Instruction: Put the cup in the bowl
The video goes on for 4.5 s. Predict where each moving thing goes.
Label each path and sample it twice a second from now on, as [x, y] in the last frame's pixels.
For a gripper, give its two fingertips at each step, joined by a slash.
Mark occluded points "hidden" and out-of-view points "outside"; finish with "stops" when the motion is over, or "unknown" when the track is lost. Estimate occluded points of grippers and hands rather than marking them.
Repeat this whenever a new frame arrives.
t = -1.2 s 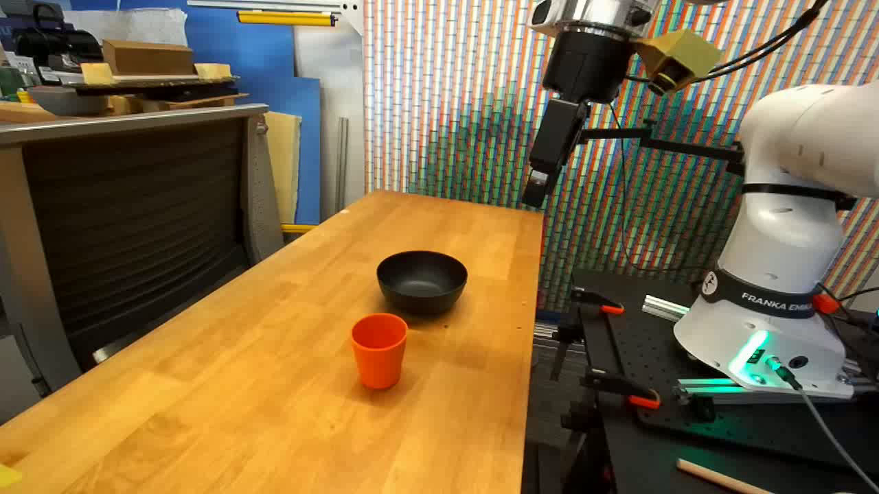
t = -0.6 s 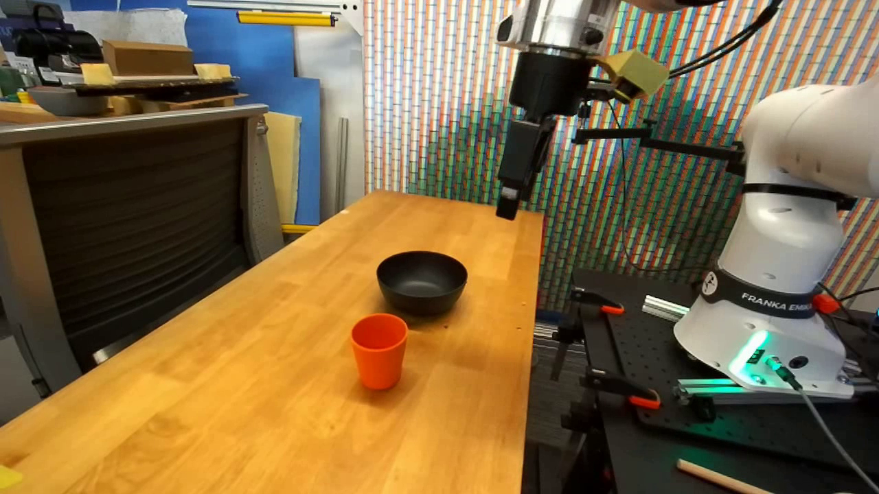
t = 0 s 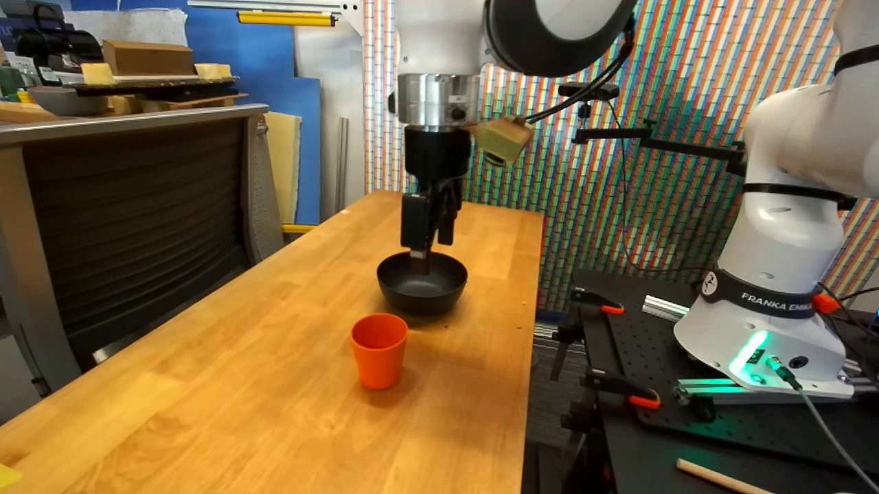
orange plastic cup: [379, 350] [372, 351] [365, 351] [355, 354] [364, 305] [391, 257] [416, 245] [413, 275] [405, 277] [416, 278]
gripper: [443, 245]/[422, 273] [393, 301]/[365, 334] [384, 325]/[363, 348] [374, 342]/[370, 346] [374, 308]/[372, 309] [414, 227]/[412, 228] [436, 241]/[433, 242] [433, 280]/[427, 281] [421, 255]/[388, 262] [430, 189]/[382, 199]

